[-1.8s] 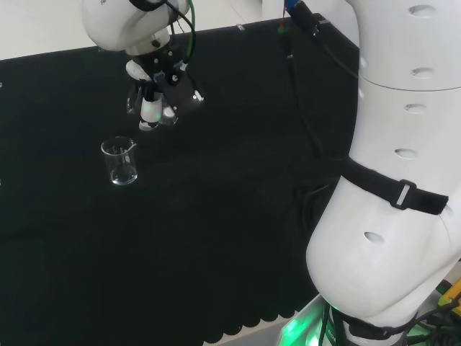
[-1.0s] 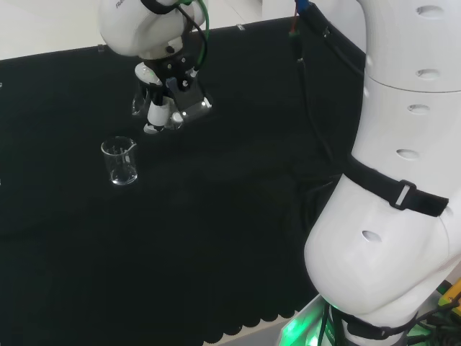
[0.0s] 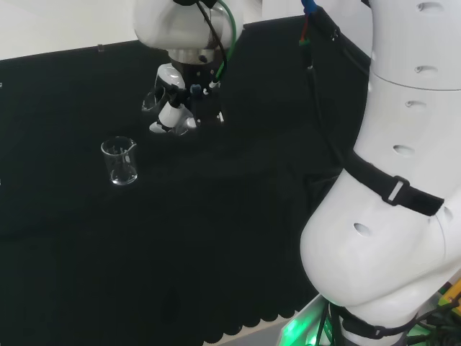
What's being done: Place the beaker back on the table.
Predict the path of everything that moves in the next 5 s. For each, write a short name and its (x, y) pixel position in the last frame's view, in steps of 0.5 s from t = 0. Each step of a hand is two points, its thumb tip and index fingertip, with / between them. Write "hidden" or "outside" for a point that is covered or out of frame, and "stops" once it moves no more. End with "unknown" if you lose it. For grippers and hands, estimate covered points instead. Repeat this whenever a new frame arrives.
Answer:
clear glass beaker: (168, 112) (172, 115) (174, 120) (174, 125) (174, 129) (174, 133) (174, 135) (175, 136) (178, 136) (176, 136) (174, 138)
white five-fingered robot hand: (150, 128)/(152, 104) (153, 128)/(156, 105) (153, 133)/(156, 109) (154, 137)/(156, 113) (154, 141)/(156, 117) (154, 144)/(156, 120) (154, 145)/(157, 122) (155, 146)/(157, 123) (157, 146)/(159, 123) (156, 145)/(158, 123) (153, 147)/(156, 124)

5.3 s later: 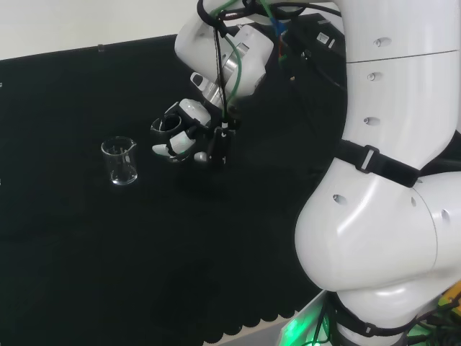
clear glass beaker: (173, 139) (176, 139) (174, 141) (172, 142) (170, 143) (179, 143) (181, 143) (180, 143) (180, 143) (178, 143) (182, 144)
white five-fingered robot hand: (152, 148)/(155, 125) (156, 148)/(159, 125) (155, 150)/(158, 127) (153, 151)/(156, 128) (151, 153)/(153, 130) (161, 154)/(163, 130) (164, 152)/(161, 129) (163, 152)/(160, 127) (162, 150)/(159, 124) (161, 148)/(159, 119) (171, 143)/(169, 112)

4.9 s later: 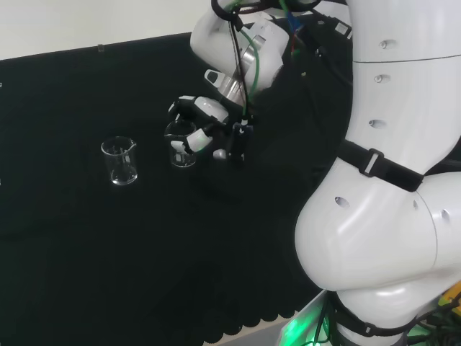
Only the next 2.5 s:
white five-fingered robot hand: (171, 143)/(169, 112) (171, 143)/(169, 112) (176, 138)/(175, 105) (184, 136)/(183, 103) (193, 131)/(193, 97) (193, 131)/(194, 97)

